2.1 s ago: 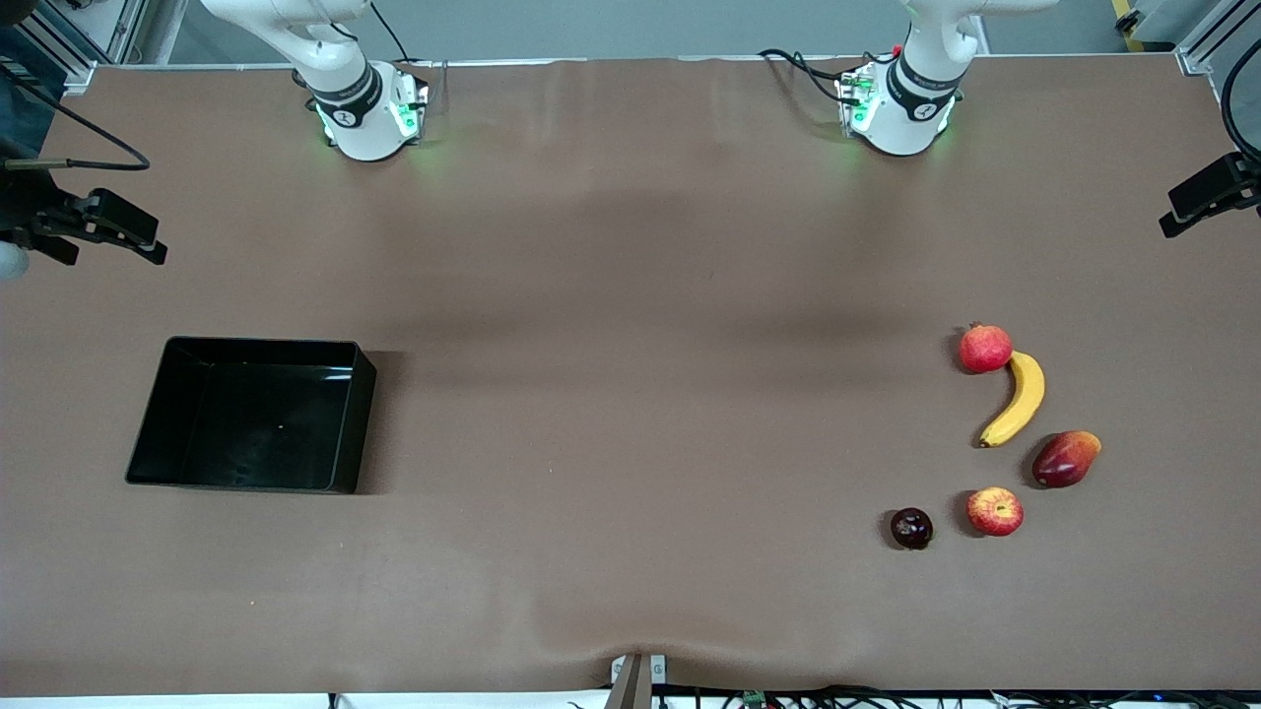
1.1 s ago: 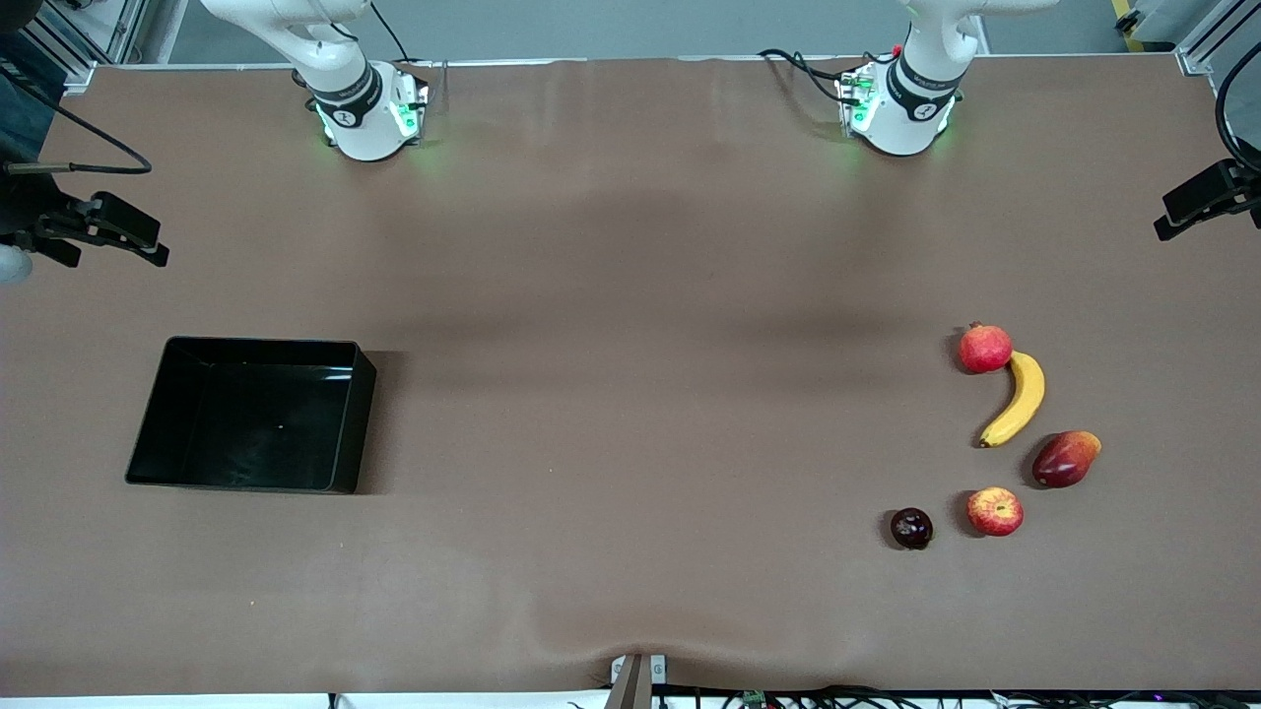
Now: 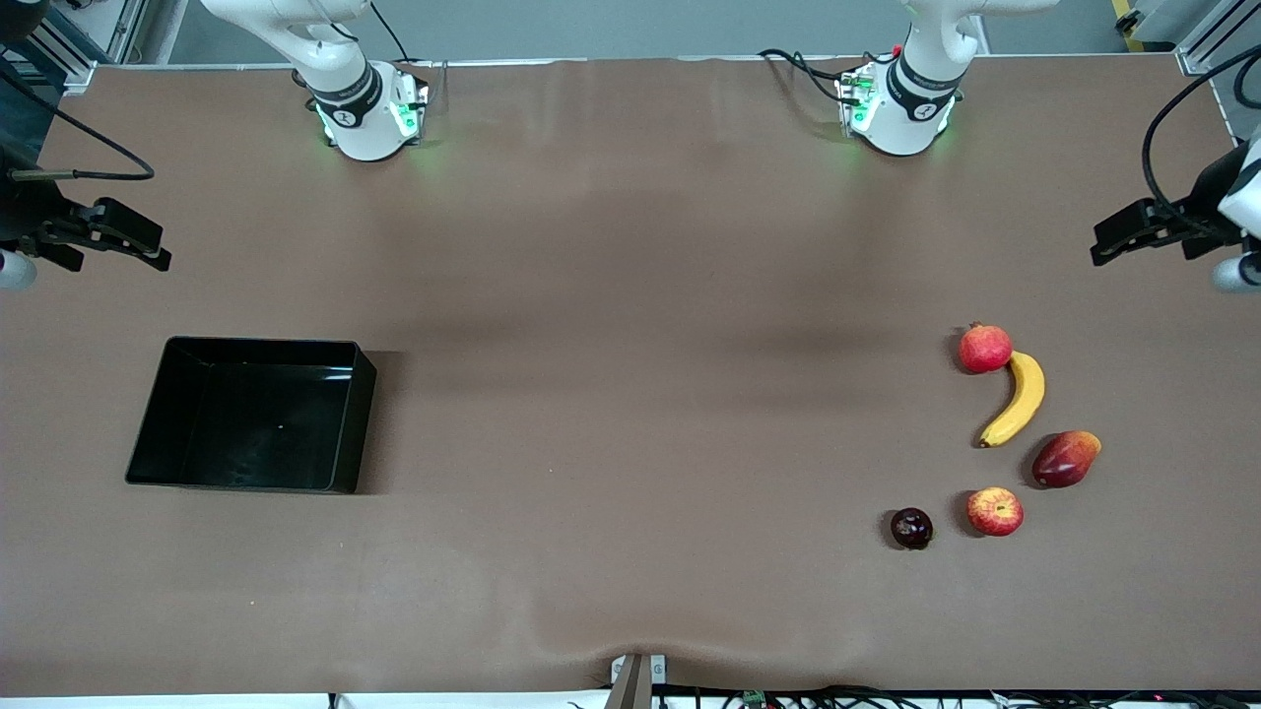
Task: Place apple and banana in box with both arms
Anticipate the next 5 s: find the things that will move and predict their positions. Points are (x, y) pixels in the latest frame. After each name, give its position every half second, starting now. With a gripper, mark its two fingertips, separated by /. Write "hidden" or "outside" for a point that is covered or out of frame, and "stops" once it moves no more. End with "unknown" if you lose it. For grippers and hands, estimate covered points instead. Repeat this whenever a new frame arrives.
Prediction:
red-yellow apple: (995, 512) (995, 512) (995, 512) (995, 512) (995, 512) (995, 512) (995, 512) (995, 512) (997, 514) (1001, 514) (1022, 483)
robot's left gripper: (1096, 259)/(1180, 253) (1051, 293)/(1130, 287) (1013, 328)/(1084, 323) (1036, 405)/(1102, 410) (1035, 453)/(1102, 475) (1011, 487)/(1073, 511) (987, 496)/(1043, 515) (978, 501)/(1033, 519) (974, 506)/(1021, 520) (980, 507)/(1025, 519) (1000, 479)/(1046, 485)
robot's right gripper: (83, 263)/(164, 263) (82, 265)/(163, 264) (82, 265)/(163, 265) (84, 268)/(165, 267) (89, 275)/(168, 275) (96, 311)/(170, 311) (102, 371)/(164, 368) (112, 411)/(168, 403) (139, 422)/(188, 414) (165, 423)/(177, 421) (155, 431)/(157, 431)

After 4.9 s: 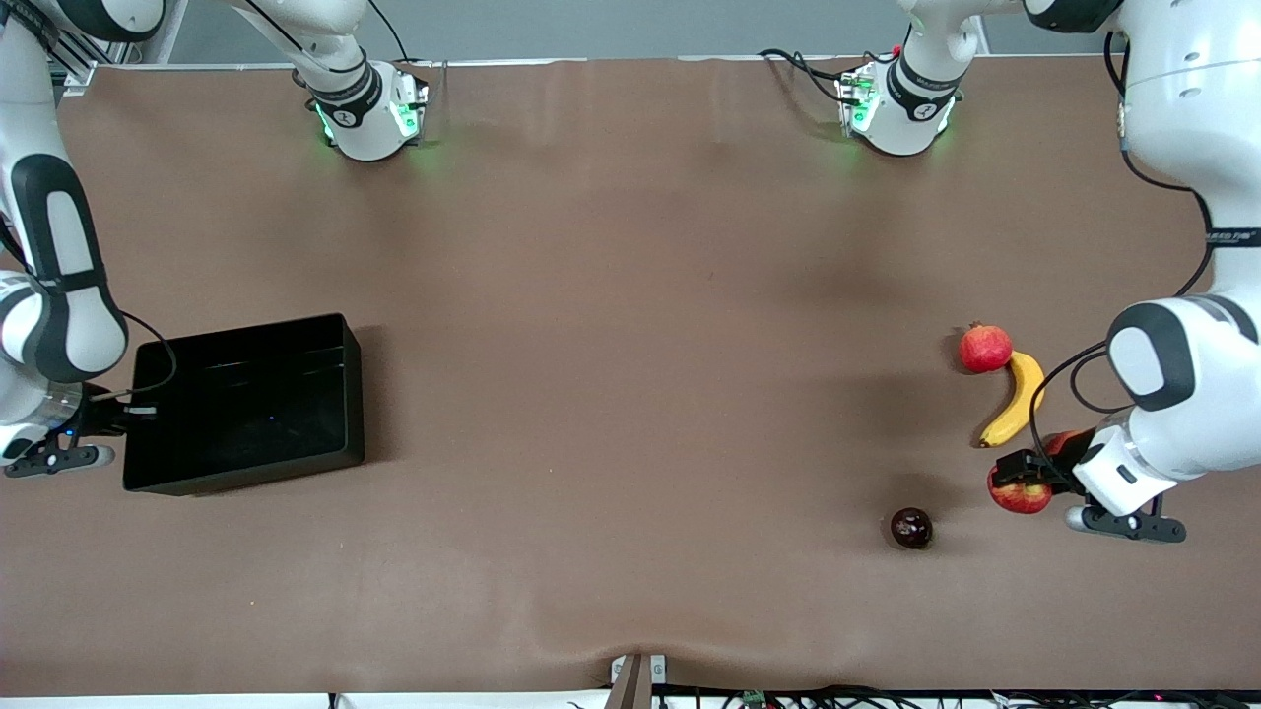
black box: (244, 404) (299, 396) (420, 394) (549, 386) (650, 380) (714, 377) stops
red-yellow apple: (1021, 486) (1028, 463) (1013, 451) (1000, 446) (992, 439) (989, 431) (913, 418) (823, 405) (775, 387) (762, 365) (761, 360)
robot's left gripper: (998, 483)/(1044, 490) (1005, 462)/(1053, 462) (989, 450)/(1037, 449) (969, 446)/(1017, 443) (963, 444)/(1012, 442) (962, 431)/(1012, 429) (911, 424)/(960, 416) (798, 409)/(845, 394) (748, 401)/(791, 385) (743, 380)/(782, 364) (740, 385)/(788, 364)
robot's right gripper: (158, 430)/(160, 430) (204, 443)/(206, 442) (324, 435)/(326, 434) (457, 407)/(459, 407) (558, 391)/(561, 391) (620, 384)/(622, 384) (609, 395)/(639, 396) (554, 413)/(610, 420) (454, 426)/(516, 427) (376, 418)/(439, 415) (268, 373)/(336, 369)

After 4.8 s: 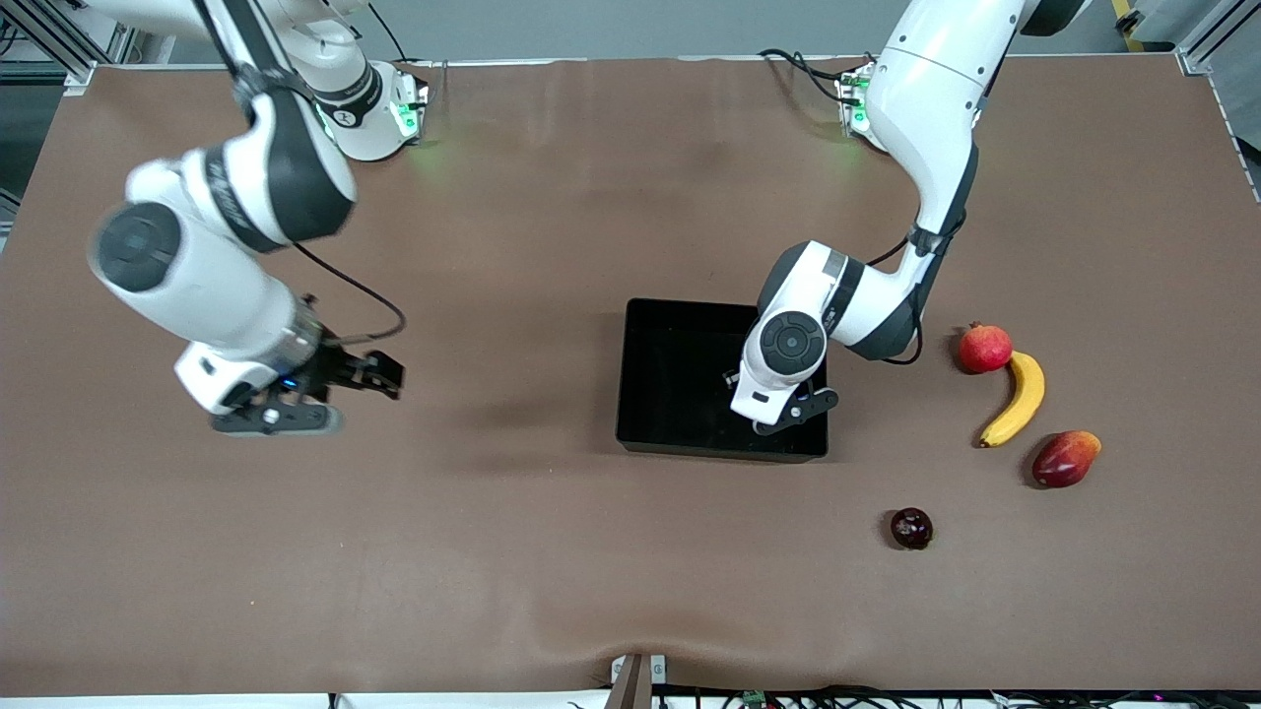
yellow banana: (1021, 400) (1021, 400) (1021, 400) (1021, 400) (1021, 400) (1021, 400) (1021, 400) (1021, 400) (1023, 401) (1036, 401) (1066, 398)
robot's left gripper: (741, 378)/(781, 361) (755, 404)/(805, 379) (926, 436)/(983, 411) (1009, 411)/(1064, 395) (986, 397)/(1037, 384) (990, 395)/(1042, 385) (1015, 389)/(1067, 385) (1001, 389)/(1051, 387) (1011, 387)/(1042, 387) (1029, 387)/(1052, 391) (1068, 381)/(1095, 387)
robot's right gripper: (325, 395)/(390, 392) (179, 333)/(251, 332) (74, 261)/(152, 260) (59, 218)/(138, 220) (51, 216)/(131, 220) (65, 216)/(146, 218) (65, 225)/(146, 227) (61, 237)/(143, 238) (63, 247)/(144, 249) stops

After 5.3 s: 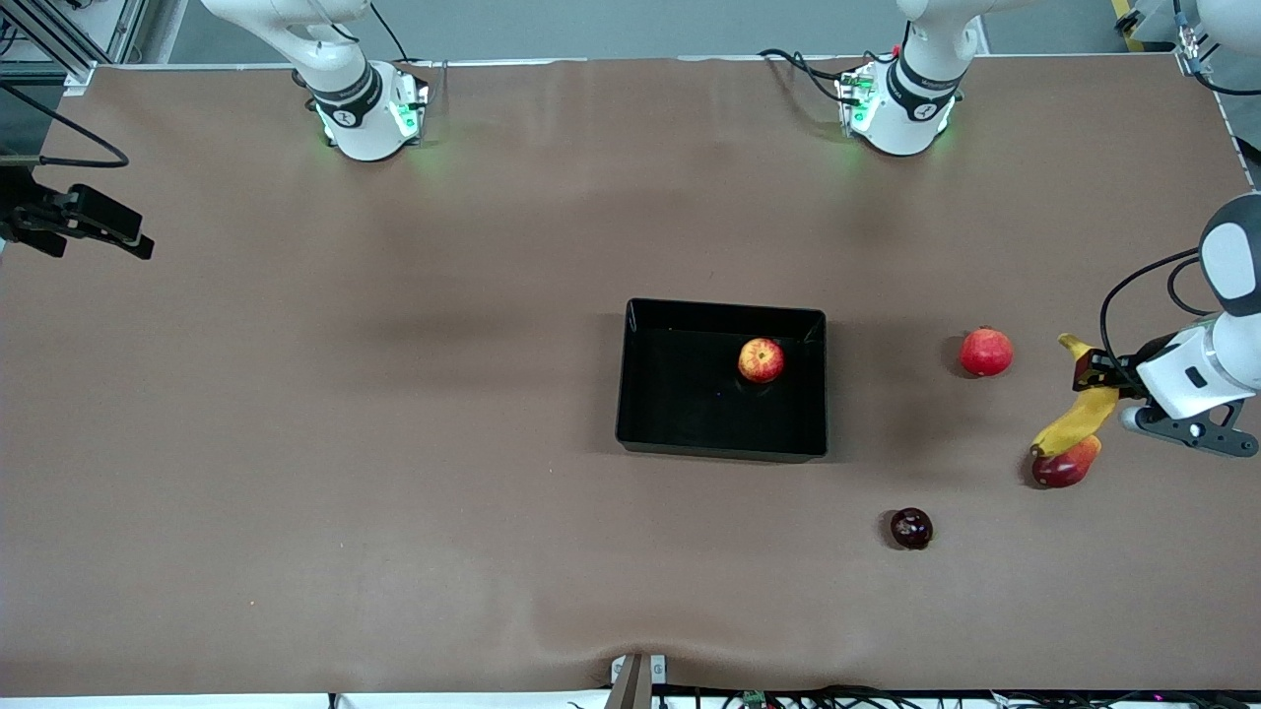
yellow banana: (1082, 402) (979, 418) (851, 419) (747, 420) (706, 411) (687, 398) (673, 387) stops
robot's left gripper: (1077, 384)/(1107, 393) (973, 399)/(1003, 400) (835, 398)/(863, 392) (739, 397)/(763, 387) (701, 391)/(724, 380) (674, 372)/(696, 360) (665, 365)/(687, 354) (658, 357)/(679, 345) (675, 391)/(714, 368) (816, 448)/(870, 416) (1001, 405)/(1065, 370)

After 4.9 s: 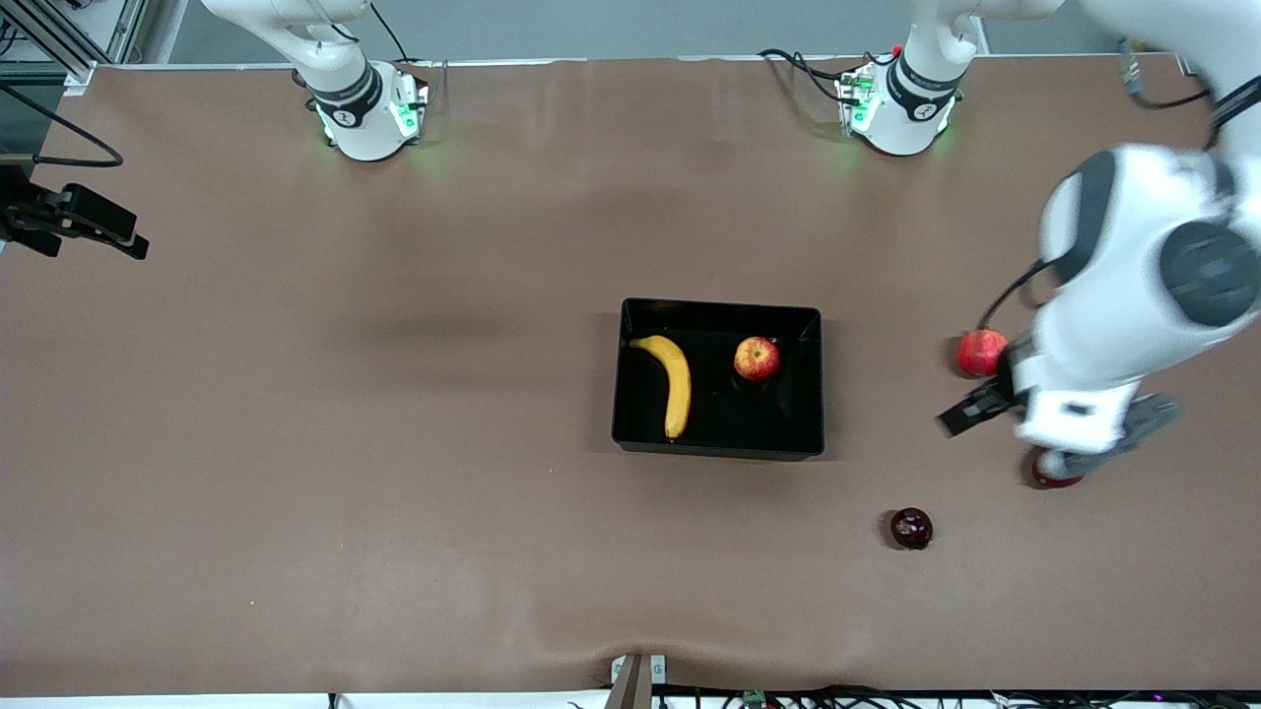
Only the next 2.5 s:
robot's left gripper: (955, 422)/(1015, 385) (1095, 362)/(1169, 332) (1132, 309)/(1215, 283) (1121, 273)/(1205, 251) (1109, 229)/(1196, 215) (1095, 221)/(1181, 214)

